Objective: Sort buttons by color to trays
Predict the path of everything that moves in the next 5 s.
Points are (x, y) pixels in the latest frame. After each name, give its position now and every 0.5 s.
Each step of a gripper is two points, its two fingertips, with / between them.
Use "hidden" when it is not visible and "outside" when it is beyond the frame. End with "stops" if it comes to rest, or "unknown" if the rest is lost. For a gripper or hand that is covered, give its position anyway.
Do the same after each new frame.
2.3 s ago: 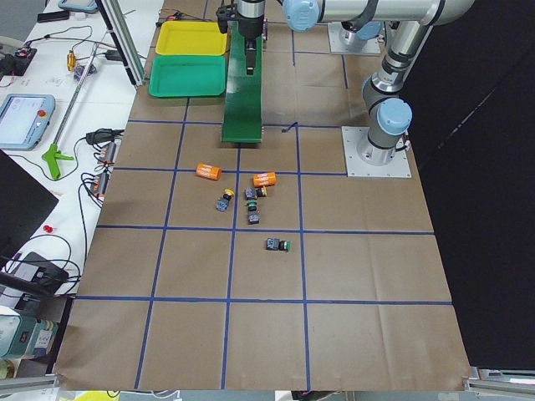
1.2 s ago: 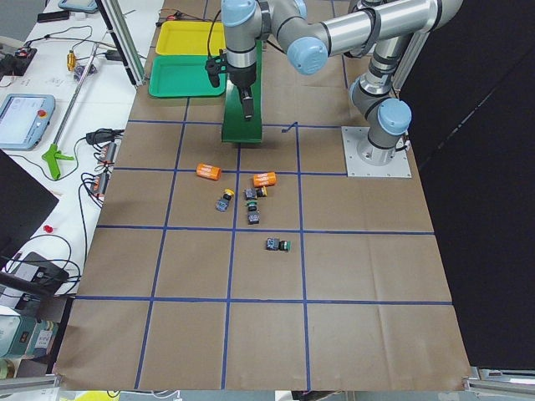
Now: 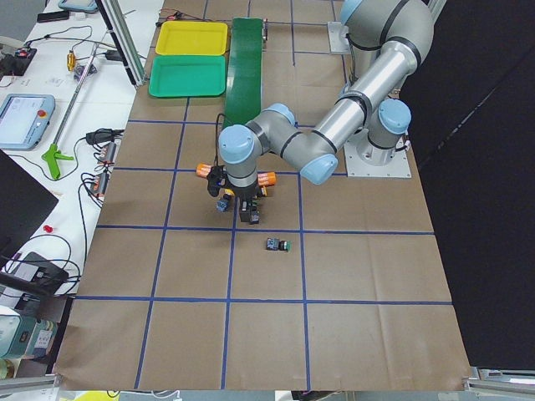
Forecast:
green push button: (278, 245) (278, 244) (278, 244) (278, 243) (269, 217) (260, 190) (252, 163) (244, 138) (236, 112) (235, 102) (237, 101)
robot's left gripper: (250, 226)/(252, 201) (263, 246)/(267, 223) (277, 248)/(280, 225) (280, 246)/(282, 235) (278, 243)/(280, 235) (266, 207)/(268, 200) (256, 162)/(255, 155) (246, 125)/(242, 120) (243, 107)/(238, 103) (242, 99)/(236, 96) (242, 99)/(235, 97)

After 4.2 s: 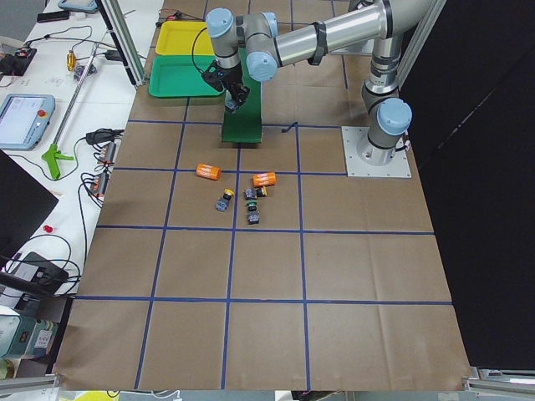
green push button: (233, 103) (235, 101) (237, 100) (243, 100) (248, 100) (249, 93) (249, 85) (250, 77) (250, 70) (250, 62) (250, 55)
robot's left gripper: (241, 103)/(236, 99) (243, 97)/(237, 95) (245, 100)/(238, 99) (254, 103)/(247, 103) (257, 100)/(242, 99) (254, 106)/(234, 101) (255, 128)/(239, 116) (257, 158)/(248, 141) (258, 184)/(257, 163) (249, 208)/(261, 188) (246, 209)/(266, 197)
robot's right gripper: outside outside outside outside (273, 1)/(253, 1) (274, 3)/(255, 4) (277, 10)/(258, 11) (266, 26)/(247, 24) (262, 46)/(242, 44) (265, 57)/(246, 56) (264, 57)/(246, 55)

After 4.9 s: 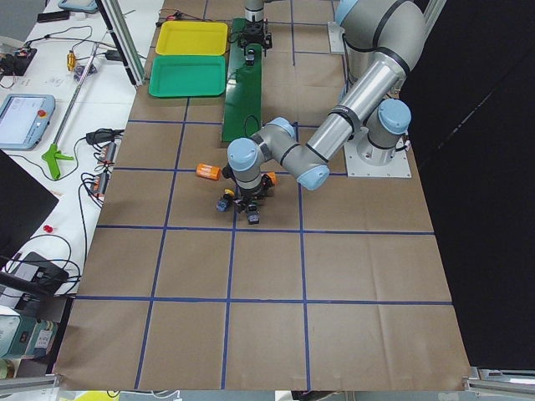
green push button: (250, 57) (249, 50) (248, 44) (247, 38) (234, 15) (222, 37) (210, 60) (201, 76) stops
green push button: (252, 213) (252, 213) (251, 214) (251, 214) (240, 184) (240, 161) (241, 137) (241, 119) (244, 114) (246, 108) (246, 101)
robot's left gripper: (246, 210)/(265, 195) (243, 214)/(266, 207) (240, 220)/(262, 217) (244, 218)/(255, 218) (236, 193)/(247, 193) (234, 148)/(244, 149) (236, 127)/(246, 127) (238, 126)/(248, 126) (228, 127)/(251, 126) (226, 154)/(249, 151) (212, 174)/(236, 177)
robot's right gripper: (265, 58)/(247, 57) (259, 52)/(245, 51) (254, 44)/(244, 44) (251, 37)/(244, 37) (241, 20)/(233, 18) (214, 29)/(206, 26) (206, 64)/(197, 62) (217, 57)/(200, 55) (239, 22)/(219, 21) (260, 17)/(240, 17) (261, 22)/(241, 21)

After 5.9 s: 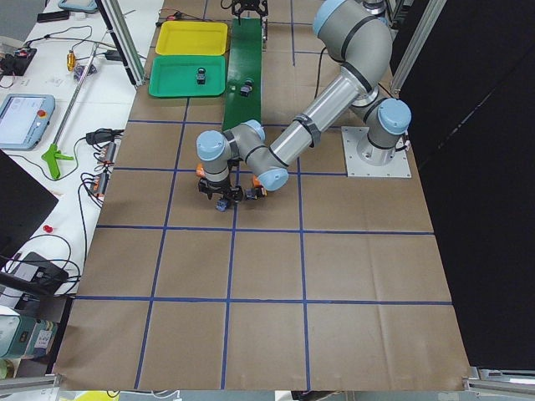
green push button: (247, 88) hidden hidden hidden hidden (245, 39) (234, 34) (211, 35) (200, 45) (194, 61) (191, 72)
yellow push button: (225, 200) (229, 176) (233, 153) (237, 130) (240, 123) (244, 117) (245, 104) (246, 96) (246, 88) (246, 80) (247, 74)
orange cylinder: (208, 171) (208, 171) (208, 171) (208, 171) (208, 171) (208, 171) (208, 171) (208, 171) (210, 169) (212, 165) (217, 158)
robot's left gripper: (214, 201)/(236, 206) (217, 201)/(229, 204) (222, 177)/(232, 178) (233, 135)/(243, 133) (240, 127)/(250, 125) (228, 131)/(250, 127) (220, 156)/(240, 144) (202, 176)/(218, 160) (200, 181)/(214, 166) (206, 177)/(213, 169) (213, 157)/(223, 150)
robot's right gripper: (261, 30)/(242, 28) (258, 46)/(239, 43) (258, 60)/(239, 57) (257, 62)/(239, 60) (257, 59)/(241, 56) (250, 50)/(244, 49) (244, 34)/(237, 33) (217, 34)/(211, 32) (198, 57)/(191, 55) (209, 50)/(190, 47) (242, 25)/(222, 27)

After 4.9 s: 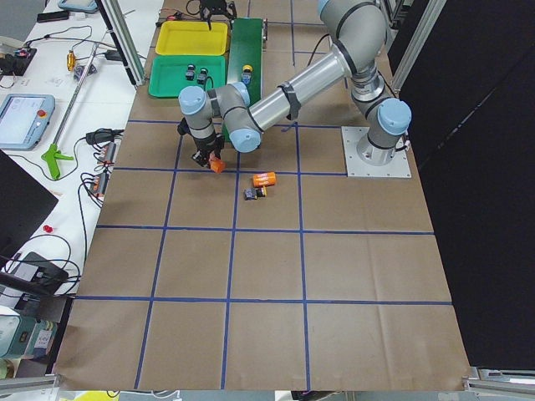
yellow push button: (247, 74) hidden hidden hidden hidden (248, 39) (247, 30) (246, 20) (236, 23) (222, 32) (207, 42)
orange cylinder: (214, 162) (225, 148) (236, 134) (246, 120) (247, 112) (247, 105) (246, 97) (245, 89) (245, 81) (246, 73) (246, 66)
orange cylinder: (264, 179) (264, 179) (264, 179) (264, 179) (264, 179) (264, 179) (264, 179) (264, 179) (262, 174) (257, 167) (253, 159)
robot's left gripper: (210, 167)/(219, 159) (223, 131)/(235, 126) (241, 122)/(253, 120) (242, 121)/(254, 119) (236, 118)/(253, 116) (231, 136)/(251, 127) (245, 167)/(257, 150) (265, 184)/(268, 164) (268, 186)/(268, 169) (268, 184)/(269, 173) (261, 175)/(262, 164)
robot's right gripper: (232, 31)/(213, 32) (256, 22)/(237, 23) (258, 44)/(239, 43) (260, 55)/(242, 54) (259, 51)/(241, 50) (257, 47)/(243, 46) (256, 34)/(246, 34) (254, 23)/(246, 23) (239, 9)/(231, 7) (208, 20)/(201, 19) (208, 39)/(198, 39)

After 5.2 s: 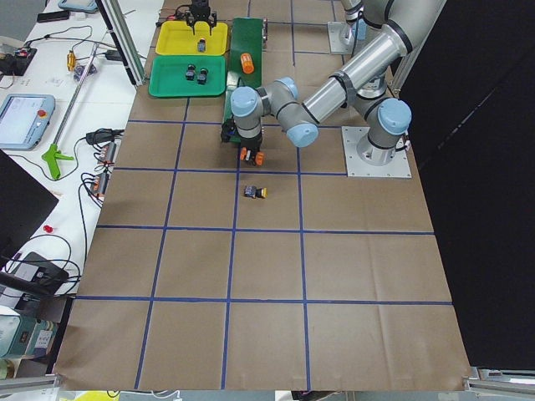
orange cylinder: (247, 63) hidden hidden hidden (248, 35) (248, 29) (249, 22) (249, 16) (248, 14) (245, 13) (243, 12)
orange cylinder: (252, 156) (251, 138) (250, 120) (246, 119) (244, 116) (245, 106) (243, 95) (244, 88) hidden hidden hidden
yellow push button: (255, 192) (255, 192) (255, 192) (255, 192) (255, 192) (255, 192) (255, 192) (255, 192) (253, 177) (250, 153) (246, 129)
robot's left gripper: (253, 162)/(257, 152) (244, 138)/(253, 132) (246, 124)/(258, 121) (242, 125)/(254, 123) (235, 123)/(255, 121) (233, 153)/(253, 142) (240, 188)/(252, 171) (251, 197)/(257, 183) (248, 189)/(252, 181) (237, 147)/(244, 142) (239, 123)/(248, 121)
robot's right gripper: (213, 35)/(197, 35) (236, 8)/(217, 10) outside (271, 3)/(251, 4) (273, 12)/(253, 14) stops

